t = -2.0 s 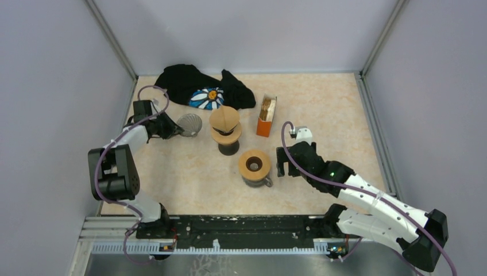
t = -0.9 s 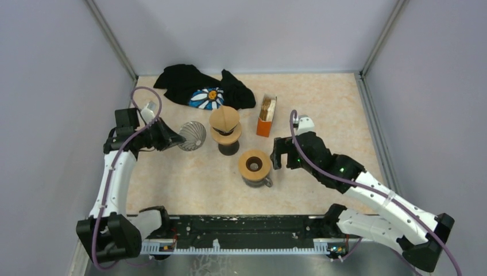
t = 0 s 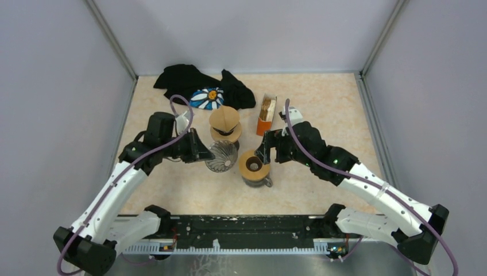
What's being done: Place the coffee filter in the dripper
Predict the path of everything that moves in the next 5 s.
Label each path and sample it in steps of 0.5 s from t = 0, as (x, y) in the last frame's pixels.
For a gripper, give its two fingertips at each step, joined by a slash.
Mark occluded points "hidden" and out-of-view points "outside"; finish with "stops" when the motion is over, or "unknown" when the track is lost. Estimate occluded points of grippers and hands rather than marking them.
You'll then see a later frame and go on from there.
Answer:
clear ribbed glass dripper: (221, 156) (237, 153) (247, 155) (252, 156) (253, 157) (254, 158) stops
robot's left gripper: (214, 157)/(215, 157) (230, 153)/(231, 153) (240, 154)/(241, 154) (244, 155)/(245, 155) (245, 157)/(246, 157) (247, 158)/(248, 158) (247, 159)/(248, 159) (247, 160)/(248, 160) (248, 159)/(249, 159) (246, 161)/(250, 161) (240, 155)/(251, 155)
robot's right gripper: (255, 152)/(275, 147) (253, 150)/(272, 146) (253, 150)/(271, 146) (255, 150)/(273, 147) (256, 154)/(272, 151) (262, 158)/(269, 156) (265, 157)/(266, 157) (265, 158)/(265, 158) (265, 158)/(266, 158) (264, 158)/(265, 158) (267, 160)/(271, 160)

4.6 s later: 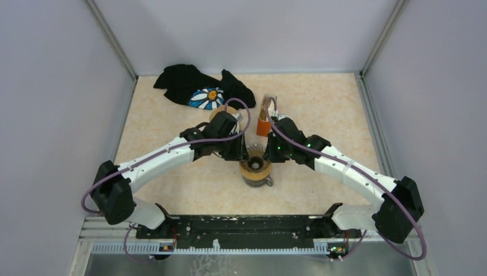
robot's left gripper: (245, 160)/(250, 160) (238, 153)/(251, 153) (221, 139)/(237, 139) (188, 122)/(207, 121) (168, 121)/(188, 118) (164, 125)/(184, 122) stops
robot's right gripper: (265, 158)/(266, 158) (267, 160)/(274, 160) (264, 150)/(277, 148) (269, 128)/(282, 127) (274, 107)/(280, 107) (270, 101)/(273, 101) stops

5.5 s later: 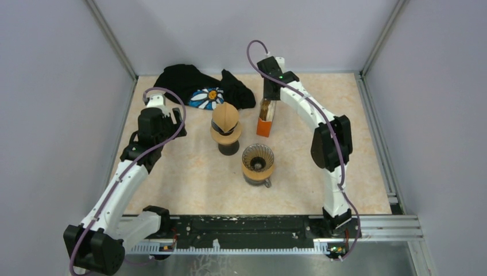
robot's right gripper: (273, 97)/(273, 97) (269, 94)/(274, 94) (275, 96)/(280, 96) (277, 103)/(281, 103) (277, 94)/(281, 94) (276, 94)/(279, 94) (275, 97)/(277, 98) (274, 99)/(276, 99) (279, 99)/(279, 100) (279, 97)/(280, 97) (275, 96)/(276, 96)

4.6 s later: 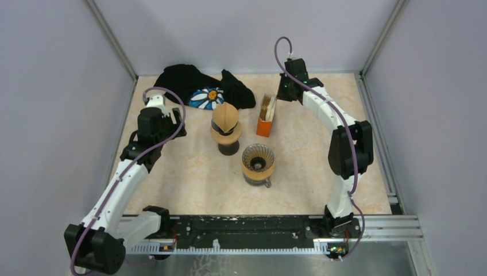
robot's right gripper: (278, 97)/(279, 97) (275, 96)/(276, 96) (275, 96)/(276, 97) (275, 97)/(276, 98) (274, 98)/(276, 99) (274, 101)/(275, 101) (274, 100)/(274, 100) (274, 96)/(275, 97) (269, 96)/(273, 96) stops

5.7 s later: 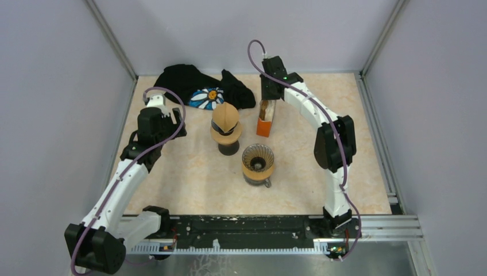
robot's left gripper: (164, 126)/(183, 123) (164, 127)/(183, 124) (164, 127)/(184, 124) (164, 127)/(184, 124) (164, 127)/(184, 124) (164, 127)/(184, 124) (164, 127)/(184, 124) (164, 127)/(184, 124) (164, 127)/(184, 124) (167, 124)/(186, 123) (180, 116)/(197, 119)
robot's right gripper: (263, 98)/(268, 98) (264, 100)/(268, 99) (263, 100)/(267, 99) (264, 101)/(268, 100) (267, 101)/(269, 101) (269, 100)/(270, 100) (270, 94)/(270, 94) (267, 96)/(272, 96) (269, 96)/(269, 96) (272, 87)/(272, 87) (275, 90)/(275, 90)

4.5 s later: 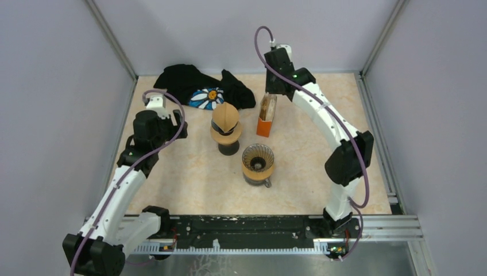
brown paper coffee filter: (268, 108) (270, 105) (266, 124) (261, 141) (258, 148) (256, 151) (253, 152) (245, 151) (235, 145) stops
robot's left gripper: (166, 125)/(186, 123) (178, 116)/(195, 118) (208, 122)/(220, 129) (229, 126)/(241, 137) (245, 125)/(250, 138) (252, 137)/(252, 144) (252, 143)/(252, 146) (247, 145)/(247, 145) (235, 141)/(235, 141) stops
robot's right gripper: (271, 88)/(271, 88) (275, 89)/(276, 89) (271, 110)/(271, 110) (260, 133)/(260, 133) (255, 136)/(256, 136) (255, 138)/(255, 138) (253, 138)/(253, 138) (252, 139)/(256, 133) (256, 138)/(260, 132) (252, 141)/(256, 135) (250, 144)/(253, 137)

